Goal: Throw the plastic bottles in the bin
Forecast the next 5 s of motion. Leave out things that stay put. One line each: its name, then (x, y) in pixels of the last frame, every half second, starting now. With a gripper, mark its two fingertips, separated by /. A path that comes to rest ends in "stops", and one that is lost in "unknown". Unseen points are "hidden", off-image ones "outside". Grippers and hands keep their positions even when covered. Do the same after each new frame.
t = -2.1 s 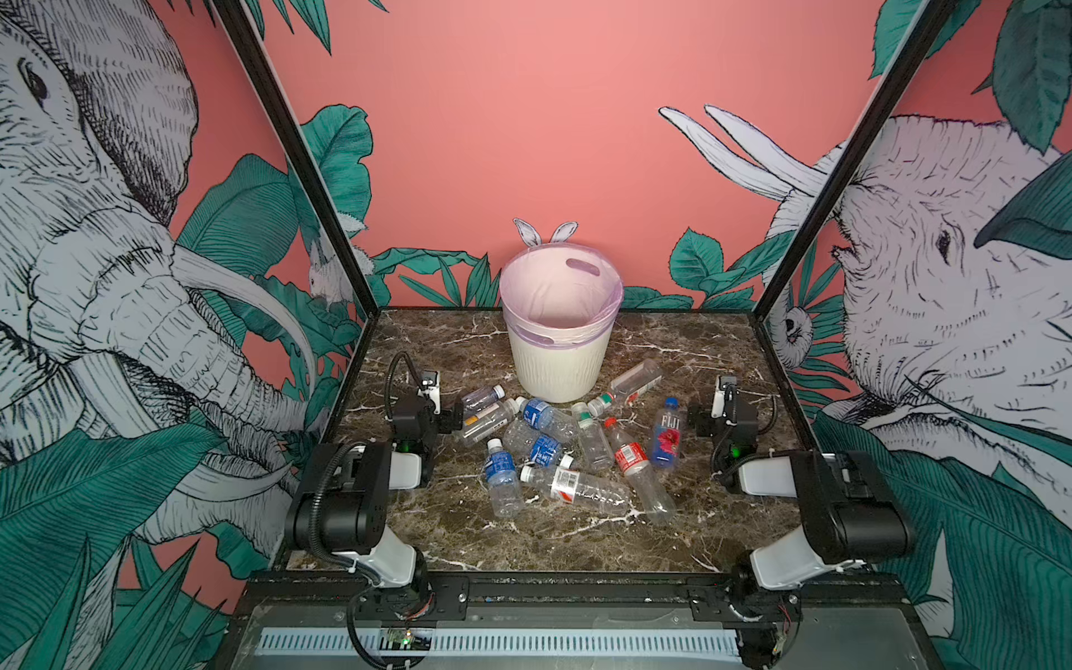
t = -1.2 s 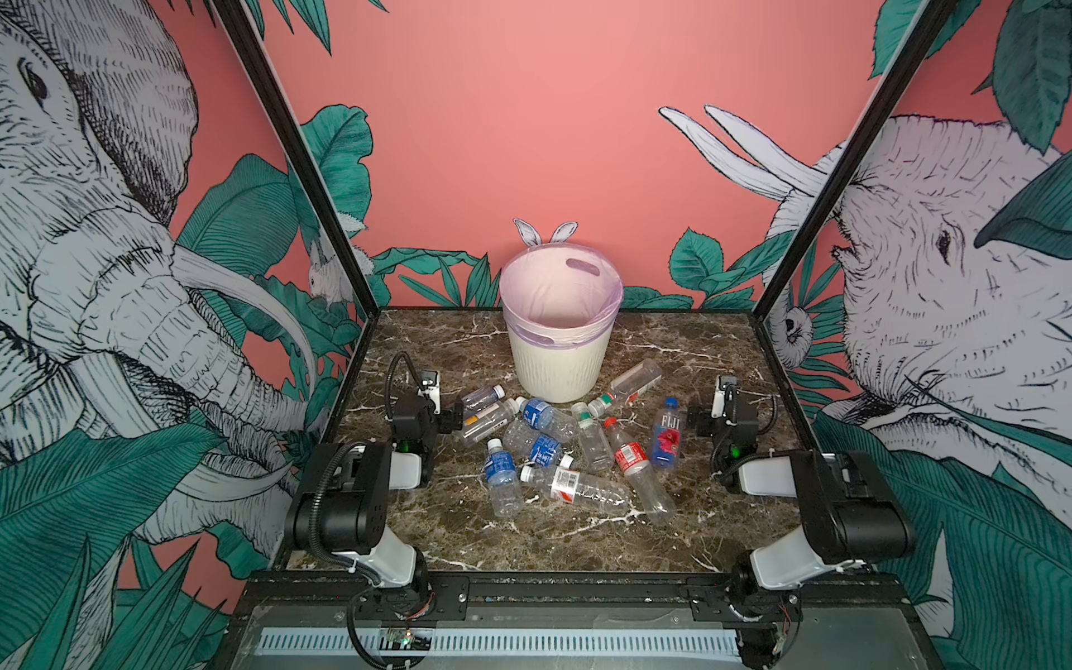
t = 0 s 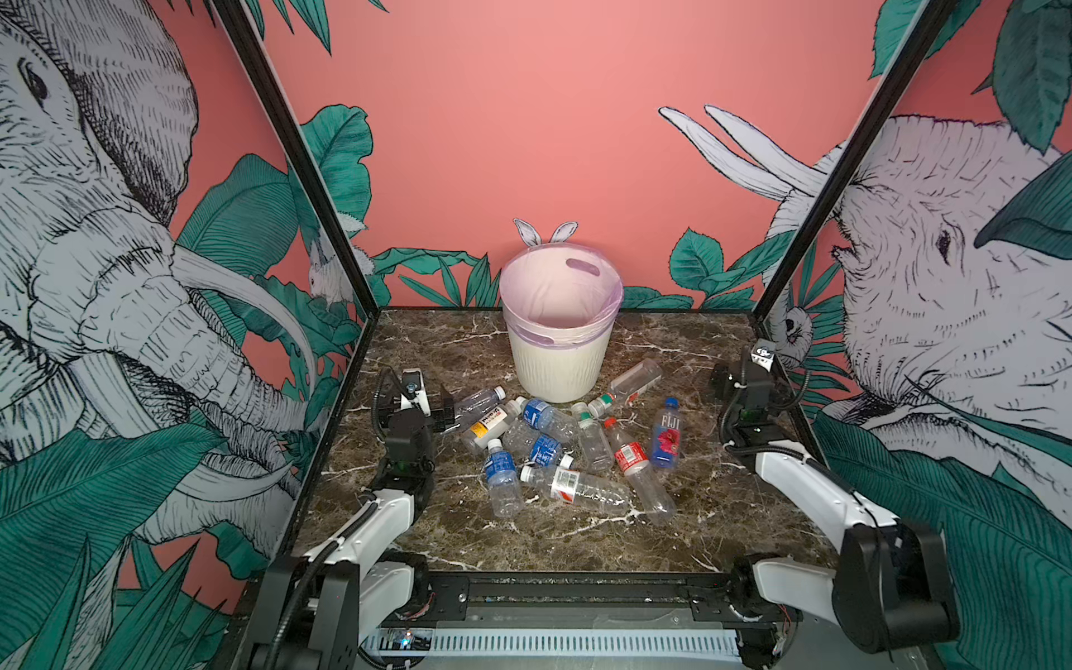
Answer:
blue-capped bottle with blue and pink label: (667, 434) (667, 434) (667, 434) (667, 434) (665, 434) (663, 434) (665, 432) (668, 419) (662, 403) (647, 390) (602, 316)
left gripper: (449, 399)/(452, 419) (446, 394)/(456, 422) (475, 410)/(481, 437) (490, 420)/(492, 448) (493, 420)/(495, 449) (496, 420)/(498, 449) (498, 420)/(498, 449) stops
right gripper: (715, 368)/(712, 389) (695, 372)/(690, 399) (667, 397)/(665, 422) (652, 424)/(677, 429) (649, 429)/(678, 430) (647, 432)/(678, 432) (651, 434)/(679, 433) (655, 432)/(681, 429) (651, 429)/(676, 424) (640, 421)/(663, 415) (599, 319)/(618, 323)

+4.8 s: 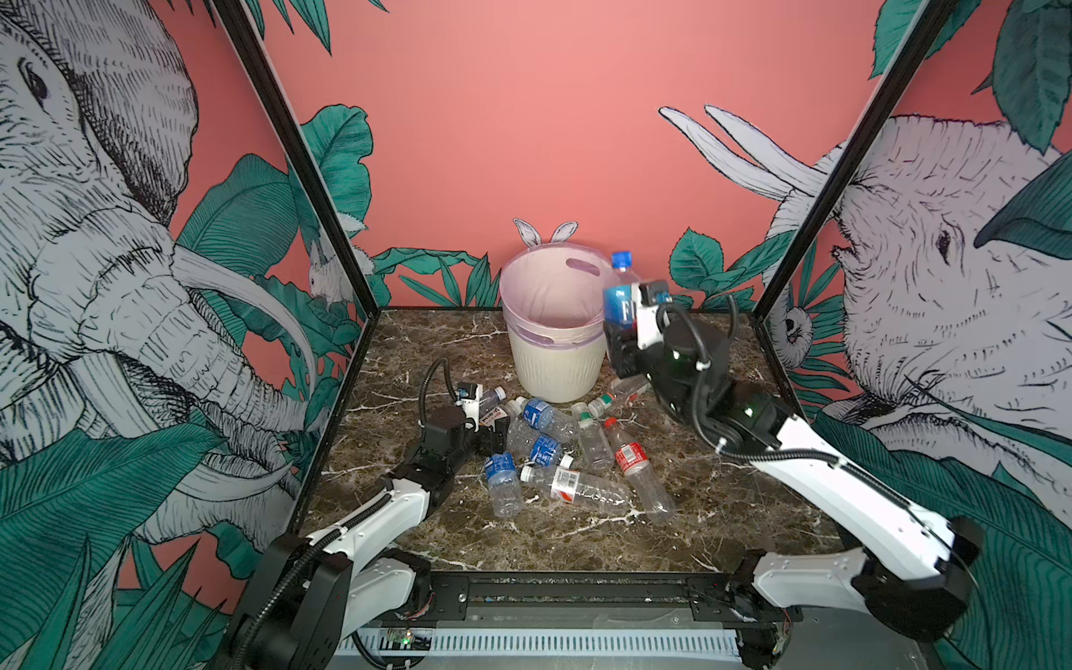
blue-capped bottle with blue and pink label: (623, 310) (570, 324) hidden hidden hidden hidden hidden hidden hidden hidden hidden
left gripper: (506, 419)/(506, 449) (505, 416)/(505, 447) (503, 414)/(504, 446) (508, 419)/(510, 450) (501, 431)/(514, 456) (494, 450)/(518, 459) (488, 466)/(519, 466) (487, 478)/(520, 475) (486, 482)/(518, 479) (486, 484)/(516, 482) (485, 474)/(513, 473)
right gripper: (608, 337)/(633, 333) (585, 292)/(596, 308) (610, 307)/(615, 330) (639, 390)/(641, 411) (645, 414)/(647, 432) stops

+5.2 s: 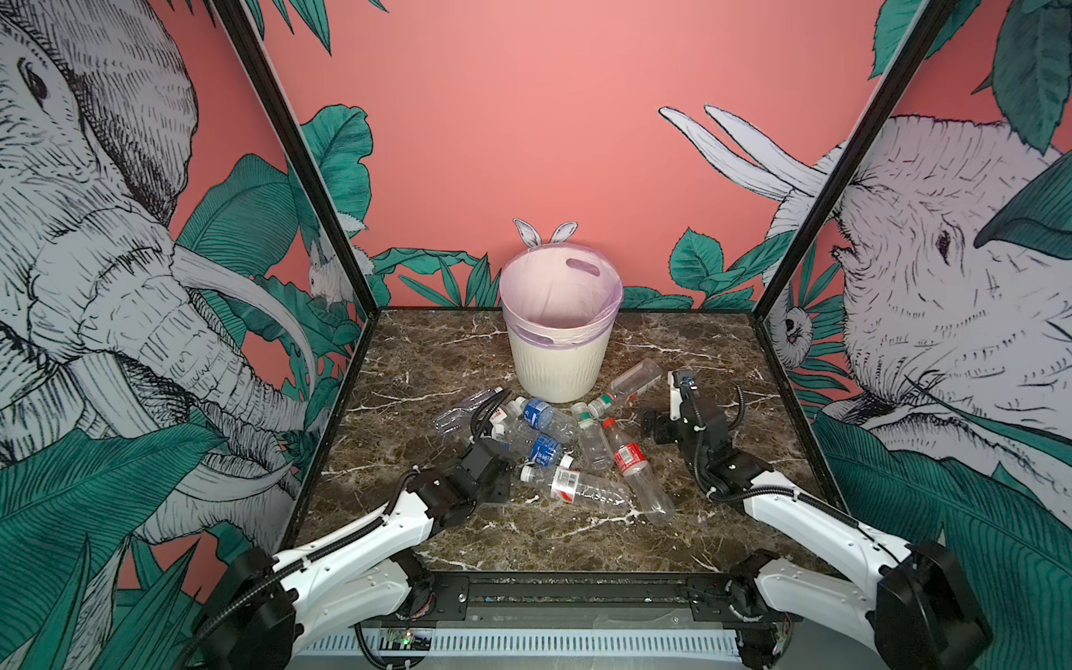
white-capped bottle with blue label: (498, 462) (509, 403) (520, 344) (531, 285) hidden hidden hidden hidden hidden hidden hidden
left gripper: (484, 467)/(513, 467) (498, 410)/(524, 411) (511, 352)/(535, 356) (524, 295)/(546, 300) (537, 272)/(556, 275) (526, 285)/(541, 283) (511, 349)/(526, 346) (511, 402)/(522, 410) (516, 452)/(521, 474) stops
right gripper: (643, 415)/(645, 434) (642, 415)/(644, 434) (641, 415)/(643, 435) (640, 415)/(641, 435) (637, 411)/(640, 434) (626, 407)/(630, 432) (622, 411)/(628, 436) (624, 431)/(631, 457) (626, 454)/(635, 481) (627, 466)/(645, 482) (628, 475)/(656, 472)

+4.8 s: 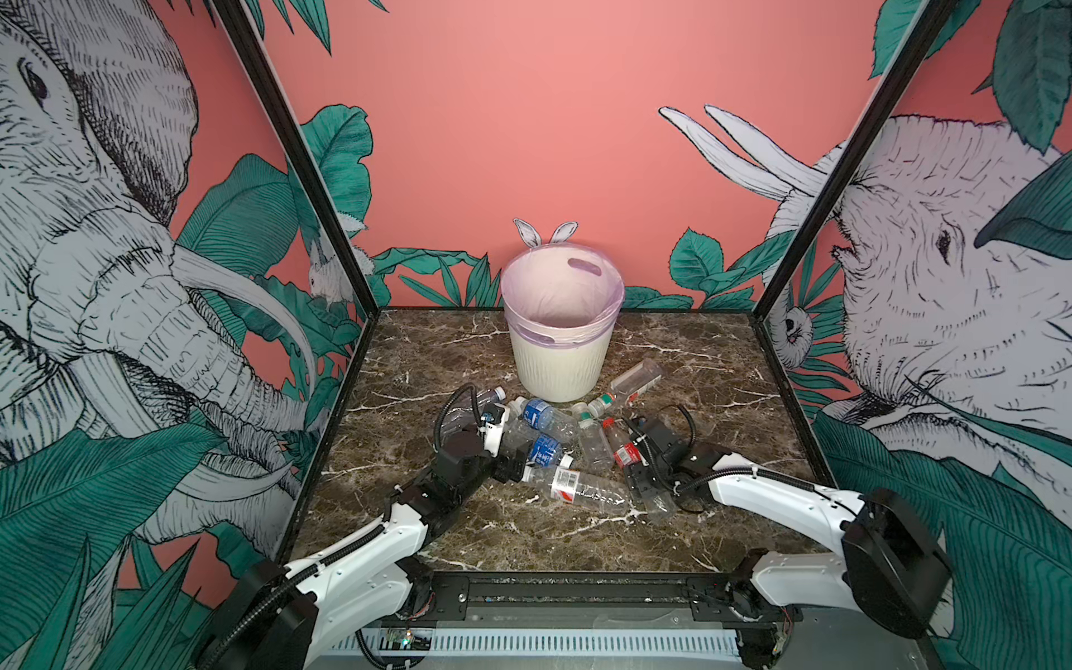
red-capped cola bottle: (638, 471) (637, 469) (637, 469) (637, 468) (640, 462) (643, 456) (650, 446) (661, 436) (653, 387) (614, 279) (573, 301)
right gripper: (630, 474)/(657, 474) (626, 477)/(655, 470) (626, 479)/(654, 469) (626, 478)/(653, 468) (630, 474)/(656, 464) (635, 469)/(660, 460) (641, 461)/(667, 452) (650, 452)/(676, 446) (637, 405)/(664, 402) (594, 299)/(620, 301) (574, 250)/(578, 275)

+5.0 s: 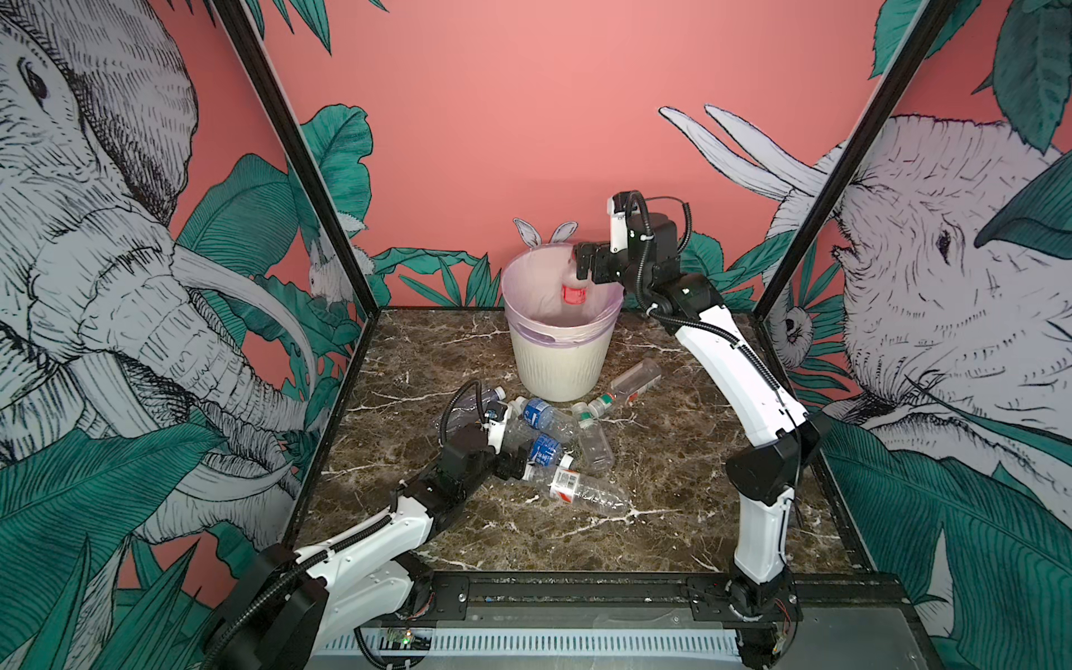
right gripper: (574, 250)/(578, 275) (615, 263)/(618, 293) (638, 333)/(641, 358) (632, 377)/(635, 402) (606, 437)/(620, 464) (593, 472)/(611, 499) (576, 491)/(598, 513) (573, 491)/(595, 511) (571, 485)/(582, 514) (573, 483)/(571, 516) (573, 485)/(566, 516)

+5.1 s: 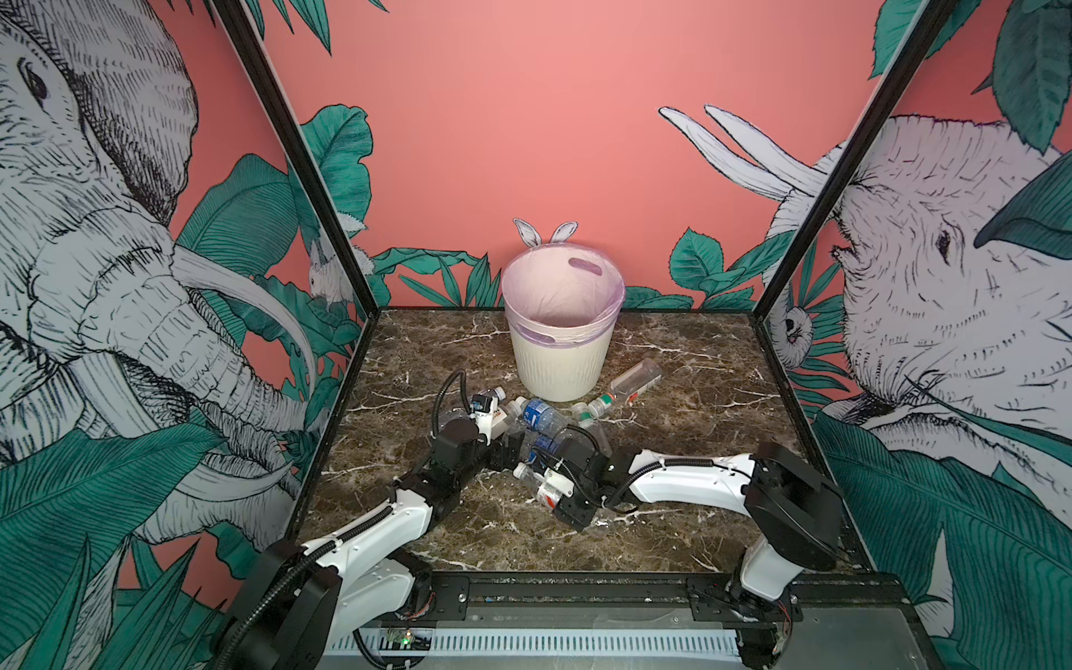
clear bottle with white and red label: (566, 496) (570, 492) (591, 477) (622, 458) (648, 423) (614, 299) (559, 305) hidden hidden hidden hidden
left gripper: (521, 435)/(518, 466) (522, 435)/(518, 466) (524, 435)/(520, 466) (526, 435)/(521, 466) (528, 437)/(522, 467) (527, 435)/(522, 465) (523, 433)/(518, 463) (519, 430)/(515, 461) (515, 417)/(512, 449) (503, 397)/(502, 427) (486, 389)/(487, 414)
right gripper: (573, 486)/(565, 516) (579, 483)/(571, 512) (604, 476)/(593, 501) (635, 465)/(618, 484) (663, 442)/(640, 454) (622, 309)/(601, 318) (579, 269)/(581, 296) (615, 329)/(617, 355) (627, 375)/(629, 401) (628, 392)/(630, 419) (630, 394)/(632, 420)

